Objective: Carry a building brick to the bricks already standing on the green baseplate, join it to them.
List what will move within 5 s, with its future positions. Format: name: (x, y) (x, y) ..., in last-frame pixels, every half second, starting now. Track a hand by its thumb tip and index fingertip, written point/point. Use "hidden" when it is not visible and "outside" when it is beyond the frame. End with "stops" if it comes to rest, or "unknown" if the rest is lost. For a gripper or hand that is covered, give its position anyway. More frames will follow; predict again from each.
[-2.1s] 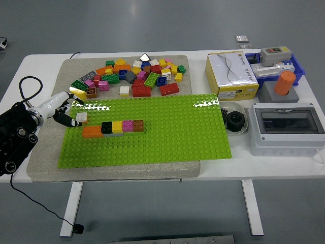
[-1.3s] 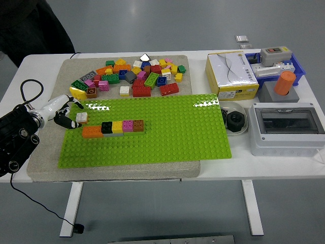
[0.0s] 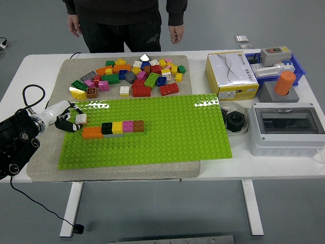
white building brick: (81, 119) (76, 120) stops
blue building brick: (123, 75) (123, 75) hidden hidden hidden (131, 18) hidden hidden hidden hidden (168, 41)
white and black robot hand: (81, 126)/(83, 114) (72, 126)/(73, 113) (75, 118)/(77, 109) (76, 116)/(80, 109) (73, 122)/(79, 107) (73, 129)/(79, 112) (78, 128)/(84, 116) (80, 125)/(86, 117) (80, 123)/(86, 114) (75, 123)/(81, 111) (69, 126)/(74, 109)
human hand on the left: (81, 33)/(78, 37) (91, 24)/(88, 27) (91, 19)/(89, 22) (89, 19)/(87, 23) (89, 23)/(86, 27) (90, 31)/(86, 35) (89, 37)/(84, 41) stops
human hand on the right: (172, 41)/(175, 43) (137, 34)/(140, 36) (122, 67)/(127, 75) (118, 73)/(122, 79) (120, 49)/(121, 53) (144, 23)/(144, 28) (170, 33)/(172, 34) (168, 40)/(172, 39) (165, 45)/(169, 43) stops

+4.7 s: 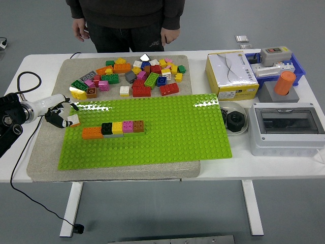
white building brick: (74, 121) (74, 121) (75, 122) (77, 122) (77, 120) (75, 115) (79, 112) (87, 116) (92, 123) (95, 128) (97, 129)
blue building brick: hidden (168, 41) (167, 43) (166, 44) (165, 44) (166, 44) (165, 34) (136, 11) (95, 49) (64, 112) (76, 120)
white and black robot hand: (72, 123)/(78, 110) (67, 128)/(71, 109) (70, 127)/(74, 113) (72, 126)/(76, 116) (73, 124)/(77, 114) (71, 120)/(75, 109) (75, 117)/(79, 105) (83, 121)/(87, 110) (88, 129)/(92, 117) (91, 134)/(95, 122) (93, 134)/(96, 123)
human hand on the left: (88, 38)/(83, 41) (89, 37)/(84, 41) (89, 37)/(84, 41) (89, 38)/(84, 41) (89, 38)/(84, 42) (89, 38)/(84, 42) (86, 32)/(84, 36) (103, 15)/(104, 20) (91, 54)/(95, 52) (58, 117)/(66, 107) (47, 109)/(57, 100)
human hand on the right: (164, 45)/(168, 43) (165, 44)/(171, 46) (163, 43)/(170, 48) (161, 43)/(169, 50) (160, 43)/(168, 50) (161, 44)/(169, 50) (162, 30)/(168, 39) (136, 12)/(139, 18) (131, 5)/(134, 8) (149, 5)/(152, 7) outside

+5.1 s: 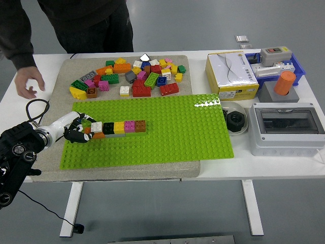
white and black robot hand: (93, 134)/(96, 122) (94, 134)/(97, 123) (94, 134)/(97, 123) (94, 134)/(97, 122) (93, 133)/(96, 122) (93, 135)/(97, 123) (93, 137)/(96, 121) (86, 139)/(88, 118) (70, 143)/(76, 120) (89, 149)/(98, 126) (90, 148)/(98, 126)

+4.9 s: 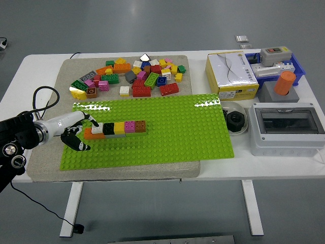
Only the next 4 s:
white and black robot hand: (90, 148)/(98, 126) (92, 149)/(100, 127) (93, 150)/(101, 128) (89, 143)/(97, 122) (91, 141)/(96, 118) (98, 143)/(103, 118) (94, 137)/(99, 113) (68, 121)/(75, 102) (59, 123)/(66, 106)

